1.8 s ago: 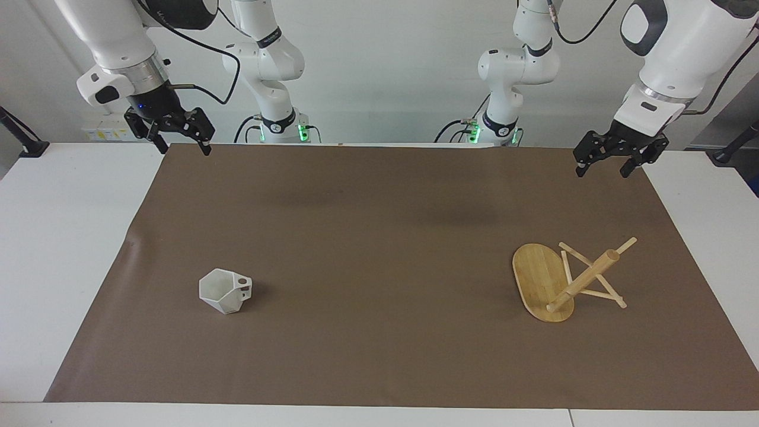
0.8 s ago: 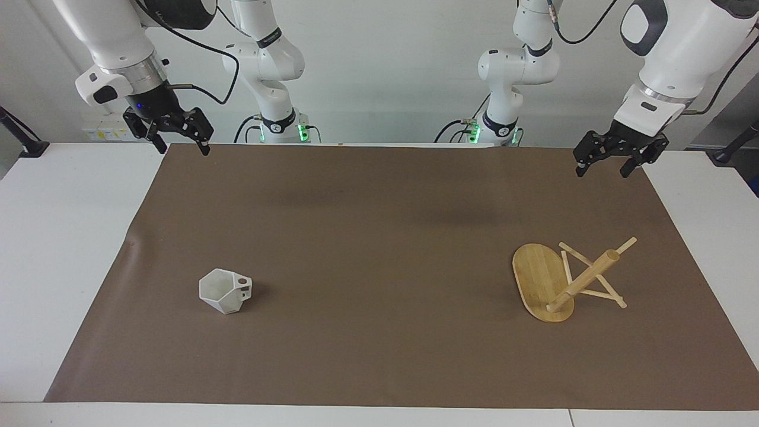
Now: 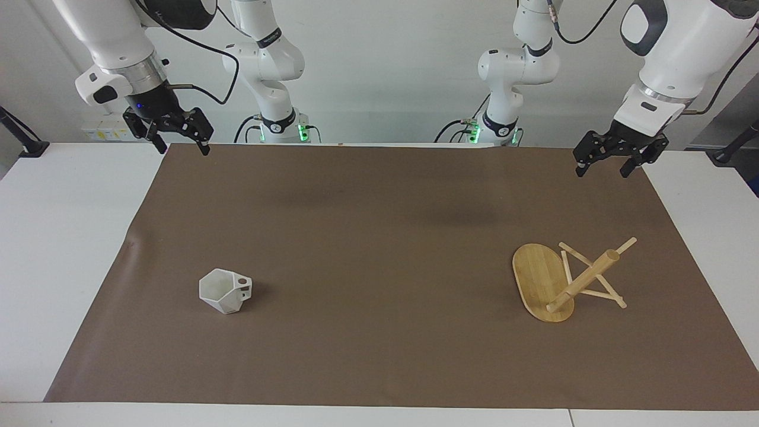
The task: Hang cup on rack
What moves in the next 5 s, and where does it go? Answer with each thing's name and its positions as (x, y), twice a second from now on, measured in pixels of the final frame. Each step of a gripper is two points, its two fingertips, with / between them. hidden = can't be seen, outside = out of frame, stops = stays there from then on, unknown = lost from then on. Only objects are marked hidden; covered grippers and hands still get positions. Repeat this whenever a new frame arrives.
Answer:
robot's right gripper: (165, 151)/(205, 152) (165, 151)/(205, 153) (161, 159)/(202, 161) (160, 182)/(201, 184) (165, 214)/(204, 216) (168, 240)/(206, 242) (172, 262)/(210, 263) (167, 281)/(205, 282) (170, 290)/(207, 291) (172, 291)/(208, 293) (181, 293)/(212, 294)

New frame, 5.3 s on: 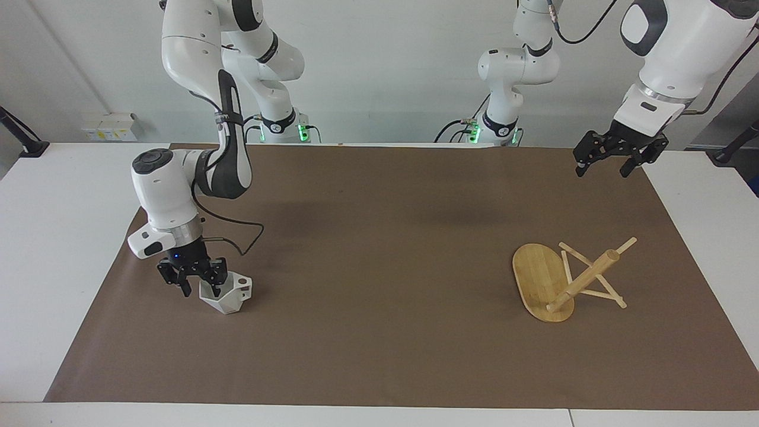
white hexagonal cup: (224, 291) (224, 291) (222, 295) (222, 294) (218, 289) (213, 275) (208, 244) (205, 217) (208, 196) (212, 180) (228, 166)
robot's left gripper: (581, 173)/(623, 173) (581, 173)/(623, 173) (581, 173)/(623, 173) (581, 173)/(623, 173) (581, 173)/(623, 173) (581, 173)/(623, 173) (581, 173)/(623, 173) (581, 173)/(623, 173) (578, 172)/(620, 173) (577, 174)/(616, 171) (560, 177)/(587, 163)
robot's right gripper: (189, 295)/(217, 295) (195, 297)/(212, 297) (203, 298)/(204, 298) (203, 297)/(204, 297) (198, 291)/(200, 291) (193, 278)/(195, 278) (188, 247)/(190, 247) (184, 218)/(186, 218) (186, 200)/(188, 200) (190, 186)/(191, 186) (205, 171)/(207, 171)

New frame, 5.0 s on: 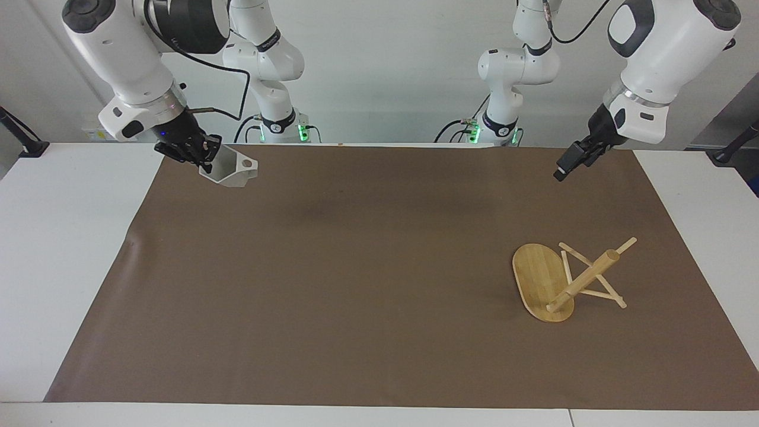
white hexagonal cup: (228, 166) (275, 154) (305, 156) (348, 158) (394, 154) (414, 151) stops
robot's left gripper: (560, 177)/(586, 163) (526, 169)/(539, 148) (503, 168)/(505, 140) (476, 170)/(471, 138) (457, 183)/(449, 149) (446, 185)/(439, 150) (436, 178)/(433, 143) (436, 174)/(434, 139) (432, 177)/(429, 142) stops
robot's right gripper: (206, 171)/(207, 170) (256, 157)/(258, 156) (282, 158)/(283, 158) (330, 159)/(331, 159) (374, 158)/(375, 158) (393, 155)/(394, 155) stops

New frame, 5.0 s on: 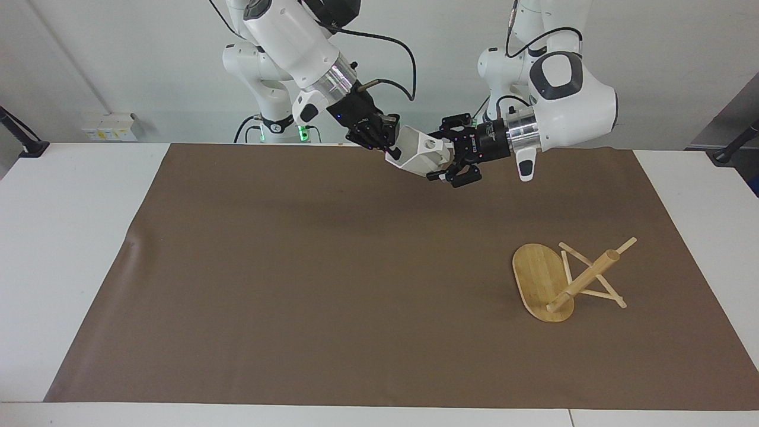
white hexagonal cup: (419, 153) (418, 153) (421, 156) (429, 165) (445, 185) (480, 220) (505, 239) (524, 249) (534, 252) (540, 254) (545, 256)
robot's left gripper: (428, 176)/(424, 140) (427, 175)/(423, 148) (431, 179)/(425, 151) (439, 188)/(432, 161) (457, 201)/(449, 176) (503, 232)/(486, 209) (530, 245)/(507, 226) (544, 250)/(518, 233) (555, 253)/(526, 238) stops
robot's right gripper: (397, 157)/(398, 157) (397, 157)/(398, 157) (393, 159)/(401, 158) (379, 158)/(411, 152) (379, 158)/(412, 151) (371, 163)/(405, 153) (347, 177)/(384, 163) (313, 191)/(352, 174) (276, 192)/(315, 173) (237, 184)/(278, 166) (202, 175)/(246, 161)

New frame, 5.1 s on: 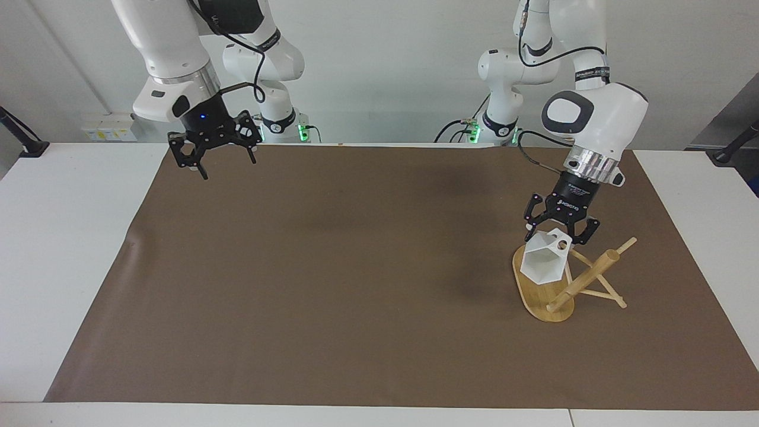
white hexagonal cup: (546, 256) (549, 257) (554, 259) (566, 278) stops
robot's left gripper: (559, 255)/(530, 242) (563, 255)/(534, 243) (570, 255)/(534, 240) (591, 255)/(551, 241) (597, 248)/(559, 231) (602, 234)/(569, 211) (607, 228)/(586, 203) (597, 224)/(598, 203) (597, 210)/(619, 194) (585, 189)/(619, 180) (590, 173)/(630, 171)
robot's right gripper: (193, 174)/(238, 161) (153, 167)/(201, 160) (131, 162)/(180, 157) (136, 156)/(181, 156) (145, 149)/(186, 152) (135, 149)/(176, 153) (124, 155)/(166, 159) stops

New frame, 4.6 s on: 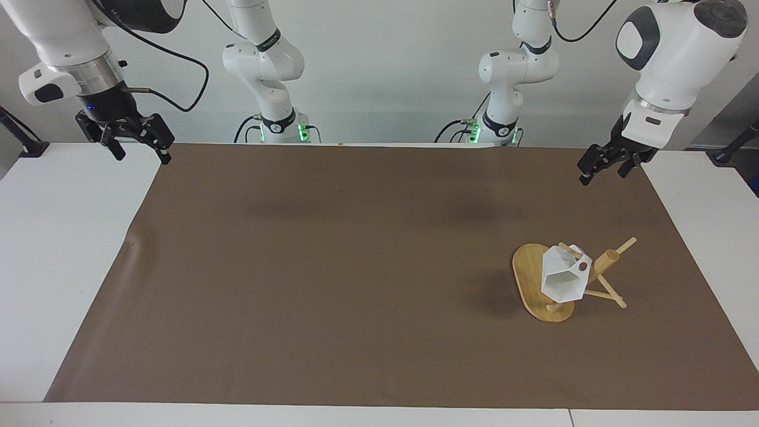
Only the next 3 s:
robot's left gripper: (585, 182)/(621, 175) (590, 173)/(630, 171) (590, 174)/(630, 171) (584, 166)/(625, 164) stops

